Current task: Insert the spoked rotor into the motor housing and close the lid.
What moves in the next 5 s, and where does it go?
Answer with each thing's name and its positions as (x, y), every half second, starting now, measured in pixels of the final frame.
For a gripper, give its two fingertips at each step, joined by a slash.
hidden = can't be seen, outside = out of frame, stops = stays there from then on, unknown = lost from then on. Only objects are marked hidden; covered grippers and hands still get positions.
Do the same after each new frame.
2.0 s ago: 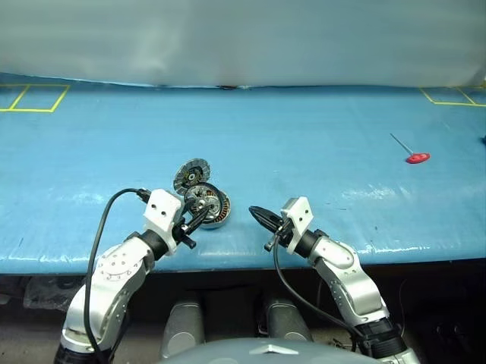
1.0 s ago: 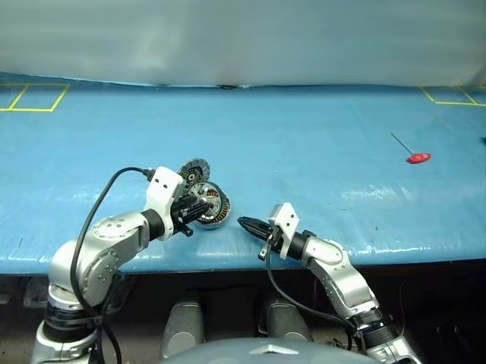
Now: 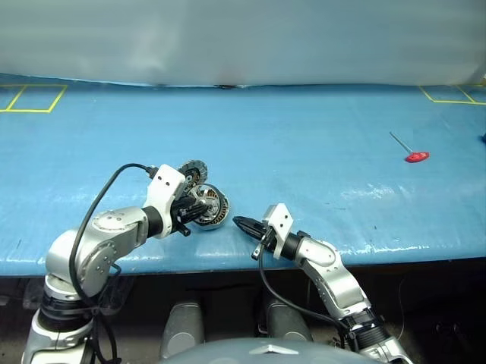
left gripper: (204, 204)/(209, 207) (197, 199)/(209, 209) (192, 189)/(217, 209) (194, 193)/(210, 204) (193, 211)/(197, 213) (193, 217)/(196, 219) (190, 218)/(193, 220) (197, 218)/(200, 221) (157, 216)/(160, 218) (128, 171)/(131, 174) (176, 165)/(178, 168)
right gripper: (232, 219)/(235, 216) (232, 219)/(235, 216) (233, 218)/(235, 216) (237, 214)/(239, 211) (230, 204)/(232, 198) (208, 199)/(211, 191) (201, 204)/(204, 199) (203, 200)/(206, 196) (220, 215)/(222, 212) (231, 224)/(233, 221) (232, 224)/(234, 221)

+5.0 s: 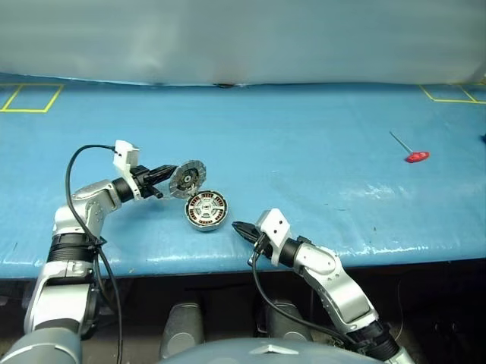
round metal lid: (188, 179) (188, 179) (196, 185) (207, 201) (209, 205) (209, 205) (209, 205) (208, 205) (207, 206) (205, 207) (202, 211)
left gripper: (176, 165)/(178, 168) (180, 172)/(181, 175) (190, 178)/(191, 181) (204, 194)/(204, 197) (206, 206)/(206, 209) (199, 204)/(200, 207) (185, 207)/(188, 209) (185, 217)/(188, 220) (189, 224)/(192, 226) stops
right gripper: (232, 224)/(234, 221) (236, 221)/(239, 218) (235, 220)/(238, 217) (235, 219)/(238, 217) (236, 214)/(239, 211) (231, 203)/(238, 194) (201, 208)/(217, 183) (190, 213)/(209, 186) (194, 212)/(210, 187) (194, 213)/(208, 191) (191, 219)/(205, 196)

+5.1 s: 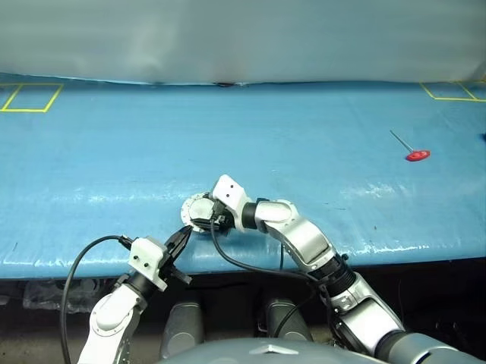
left gripper: (189, 225)/(192, 227) (189, 225)/(192, 227) (189, 225)/(192, 227) (191, 225)/(194, 227) (193, 226)/(195, 228) (193, 227)/(195, 229) (193, 227)/(195, 229) (194, 227)/(196, 229) (194, 227)/(197, 229) (192, 225)/(194, 227) (185, 214)/(187, 217)
right gripper: (191, 220)/(204, 196) (190, 220)/(202, 196) (190, 220)/(200, 195) (190, 221)/(198, 195) stops

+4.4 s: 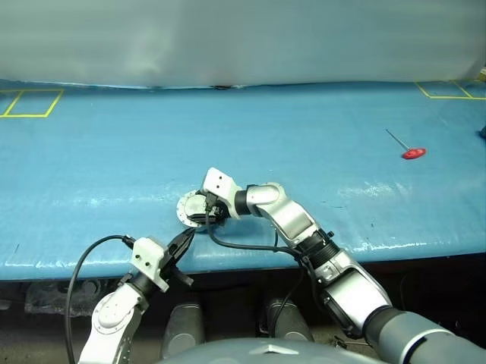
left gripper: (193, 227)/(196, 229) (186, 216)/(189, 219) (180, 206)/(181, 209) (183, 202)/(184, 205) (186, 202)/(186, 205) (188, 204)/(189, 207) stops
right gripper: (187, 218)/(195, 193) (186, 218)/(195, 193) (186, 218)/(195, 193) (187, 218)/(196, 193) (188, 219)/(198, 193) (194, 220)/(206, 192) (211, 225)/(226, 199) (229, 223)/(248, 207) (227, 216)/(245, 213) (224, 215)/(238, 221) (207, 205)/(218, 218)

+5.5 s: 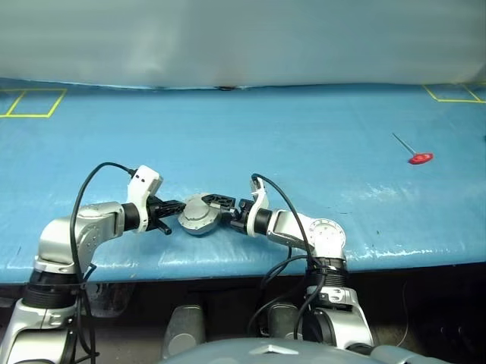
round motor housing: (200, 215) (197, 217) (195, 218) (194, 218) (193, 218) (203, 202) (204, 184) (182, 181) (176, 197) (174, 199) (172, 199)
round metal lid: (198, 211) (194, 213) (192, 214) (192, 214) (191, 214) (201, 197) (203, 177) (181, 176) (175, 193) (173, 195) (172, 195)
left gripper: (185, 203)/(186, 206) (183, 202)/(184, 205) (183, 202)/(184, 205) (178, 198)/(179, 201) (169, 192)/(171, 195) (171, 203)/(171, 208) (171, 190)/(171, 202) (172, 187)/(181, 203) (168, 187)/(179, 204) stops
right gripper: (201, 198)/(211, 216) (202, 205)/(209, 219) (204, 213)/(208, 222) (204, 213)/(208, 221) (204, 212)/(207, 220) (214, 196)/(216, 207) (216, 179)/(218, 190) (197, 177)/(201, 190) (193, 193)/(197, 204) (188, 197)/(194, 209) (184, 198)/(191, 212)

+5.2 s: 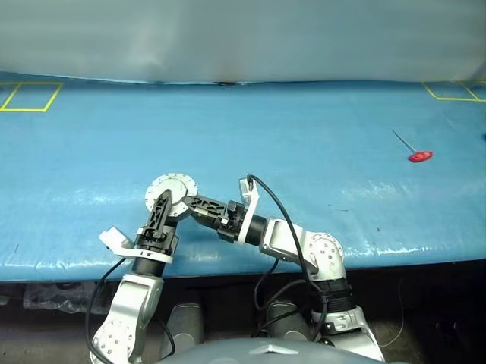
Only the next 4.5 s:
round motor housing: (172, 199) (162, 185) (137, 164) (122, 152) (129, 152) (137, 152) (136, 154) (134, 157) (136, 155) (137, 155)
round metal lid: (171, 195) (161, 181) (136, 161) (121, 148) (128, 148) (136, 148) (135, 150) (133, 152) (135, 151) (137, 150)
left gripper: (169, 190)/(176, 204) (159, 175)/(164, 190) (135, 155)/(139, 170) (121, 141)/(124, 157) (129, 139)/(131, 156) (137, 138)/(139, 156) (129, 148)/(129, 166) (126, 180)/(127, 195) (143, 201)/(165, 214) (153, 215)/(187, 225)
right gripper: (182, 199)/(190, 214) (198, 209)/(214, 207) (206, 214)/(229, 194) (207, 219)/(231, 198) (207, 220)/(231, 199) (207, 220)/(232, 200) (205, 221)/(229, 200) (209, 221)/(232, 201) (234, 219)/(259, 201) (249, 218)/(275, 201)

